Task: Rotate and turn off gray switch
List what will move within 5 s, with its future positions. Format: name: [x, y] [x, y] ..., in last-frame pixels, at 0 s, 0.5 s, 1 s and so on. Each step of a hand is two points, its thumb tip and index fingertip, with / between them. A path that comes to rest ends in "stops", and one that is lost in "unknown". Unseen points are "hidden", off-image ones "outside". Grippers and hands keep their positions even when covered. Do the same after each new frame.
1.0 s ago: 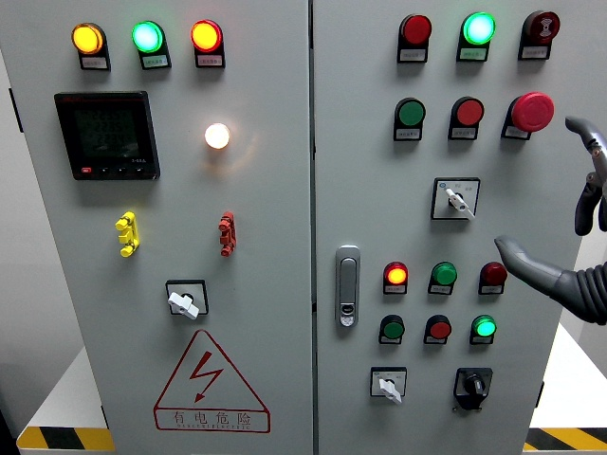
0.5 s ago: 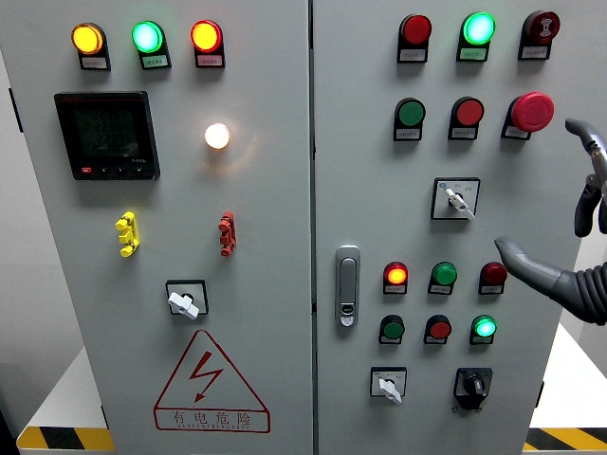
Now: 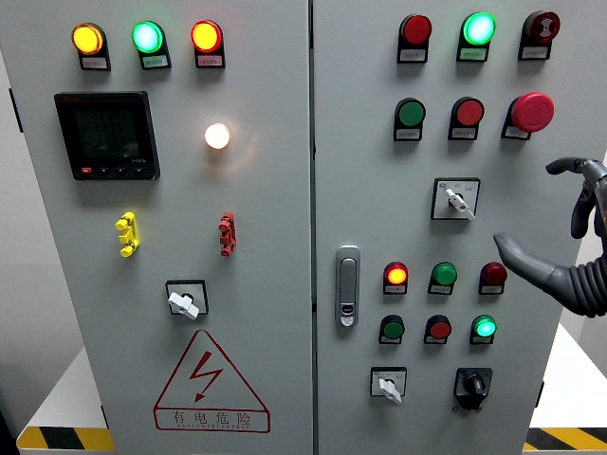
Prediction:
gray five-fingered robot hand: [497, 237]/[548, 170] [480, 233]/[528, 202] [458, 236]/[506, 217] [447, 232]/[493, 215] [438, 228]/[484, 211] [431, 226]/[476, 210] [425, 224]/[471, 210] [425, 219]/[470, 211] [434, 213]/[470, 213] [439, 209]/[472, 216] [439, 206]/[470, 215]

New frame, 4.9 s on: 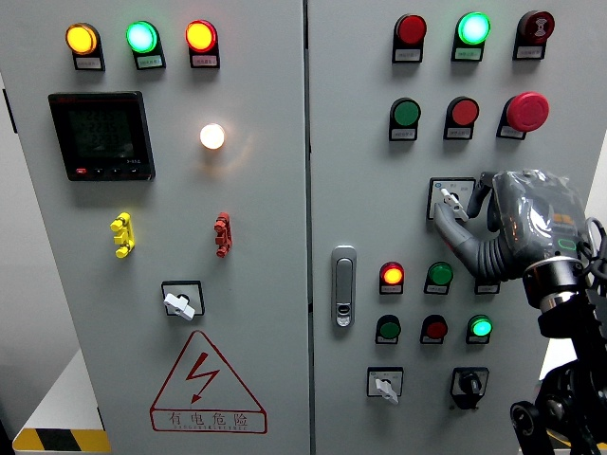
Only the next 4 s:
gray five-fingered robot hand: [439, 206]/[470, 215] [439, 205]/[469, 216] [442, 203]/[469, 218] [444, 200]/[468, 218] [448, 200]/[468, 220] [460, 201]/[471, 209] [480, 212]/[493, 182] [479, 256]/[521, 175] [479, 282]/[538, 172]

